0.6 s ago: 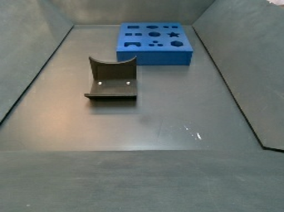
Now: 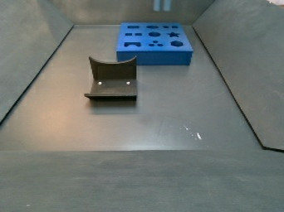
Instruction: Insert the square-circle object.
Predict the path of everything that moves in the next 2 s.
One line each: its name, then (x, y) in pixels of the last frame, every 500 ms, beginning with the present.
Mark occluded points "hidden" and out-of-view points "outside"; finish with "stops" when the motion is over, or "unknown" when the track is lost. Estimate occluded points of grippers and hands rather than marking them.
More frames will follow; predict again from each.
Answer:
light blue two-pronged peg: (162, 5) (168, 10) (171, 12) (173, 13) (173, 13)

